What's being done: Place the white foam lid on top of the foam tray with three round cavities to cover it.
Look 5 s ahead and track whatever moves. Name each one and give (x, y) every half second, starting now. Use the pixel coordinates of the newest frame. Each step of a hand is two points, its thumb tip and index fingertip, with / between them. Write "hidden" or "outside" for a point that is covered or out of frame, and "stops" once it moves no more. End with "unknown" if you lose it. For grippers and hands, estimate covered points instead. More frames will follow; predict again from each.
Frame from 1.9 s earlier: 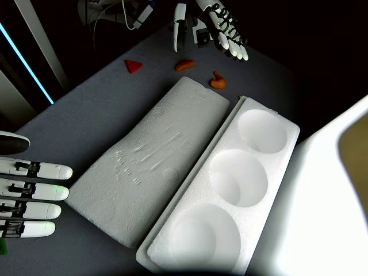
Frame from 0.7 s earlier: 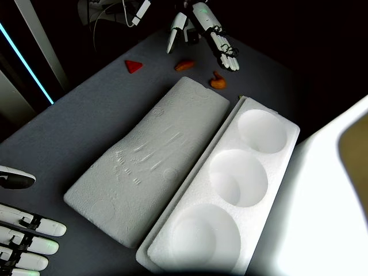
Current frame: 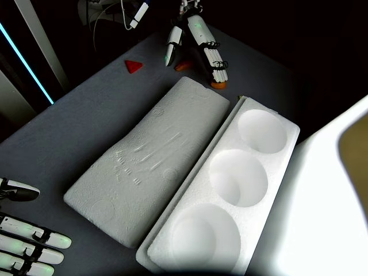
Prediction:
white foam lid: (150, 160) (150, 160) (150, 160) (151, 160) (151, 158) (148, 152) (143, 145) (155, 146) (181, 154) (198, 164) (215, 175)
left robot hand: (40, 193)/(71, 243) (59, 190)/(92, 237) (67, 190)/(100, 235) (72, 190)/(106, 234) (72, 187)/(106, 232) (68, 179)/(102, 226) (50, 170)/(85, 225) (56, 174)/(92, 237) (84, 185)/(124, 250) (98, 197)/(138, 261) (112, 210)/(152, 272)
right robot hand: (166, 66)/(219, 82) (168, 70)/(219, 85) (168, 73)/(218, 89) (168, 77)/(218, 93) (168, 77)/(219, 94) (168, 72)/(218, 89) (167, 58)/(222, 72) (178, 50)/(241, 57) (196, 58)/(259, 61) (209, 66)/(273, 69) (221, 75)/(287, 77)

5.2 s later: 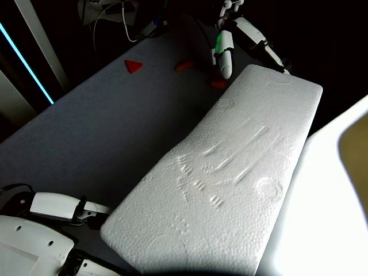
white foam lid: (222, 179) (225, 187) (233, 193) (235, 195) (234, 193) (233, 192) (231, 190) (241, 189) (241, 192) (240, 193) (240, 189)
left robot hand: (117, 215)/(158, 275) (127, 224)/(167, 275) (137, 230)/(175, 275) (141, 232)/(179, 275) (139, 232)/(177, 275) (137, 231)/(175, 275) (134, 230)/(172, 275) (142, 233)/(181, 275) stops
right robot hand: (227, 79)/(293, 81) (229, 84)/(296, 86) (229, 87)/(299, 89) (229, 87)/(300, 90) (226, 87)/(295, 92) (223, 87)/(290, 95) (219, 87)/(285, 97) (226, 88)/(291, 98) (224, 90)/(289, 101) (223, 91)/(287, 102) (221, 90)/(284, 101)

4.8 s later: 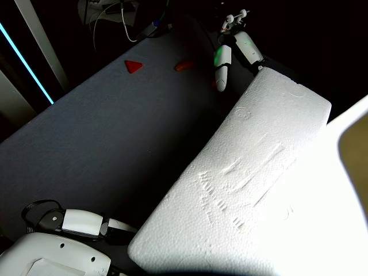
white foam lid: (240, 193) (239, 185) (235, 185) (233, 186) (228, 185) (234, 187) (240, 191) (243, 195) (241, 194) stops
left robot hand: (143, 235)/(183, 275) (139, 231)/(179, 275) (132, 233)/(174, 275) (128, 234)/(168, 275) (125, 233)/(166, 275) (125, 235)/(164, 275) (130, 241)/(168, 275) (133, 245)/(170, 275) (135, 242)/(175, 275) (134, 238)/(175, 275) (131, 238)/(171, 275)
right robot hand: (221, 91)/(284, 103) (220, 87)/(283, 99) (217, 88)/(280, 100) (215, 81)/(278, 90) (214, 71)/(281, 77) (217, 69)/(289, 73) (220, 75)/(288, 79) (221, 79)/(286, 84) (219, 79)/(284, 83) (217, 79)/(281, 84) (215, 83)/(276, 88)

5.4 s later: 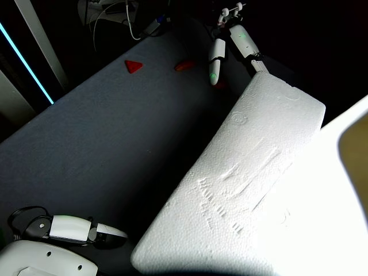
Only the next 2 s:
left robot hand: (128, 237)/(168, 275) (108, 243)/(147, 275) (75, 209)/(129, 254) (69, 165)/(123, 192) (63, 130)/(119, 141)
right robot hand: (213, 85)/(273, 91) (211, 79)/(267, 84) (198, 55)/(261, 66) (179, 50)/(235, 65) (163, 45)/(214, 65)

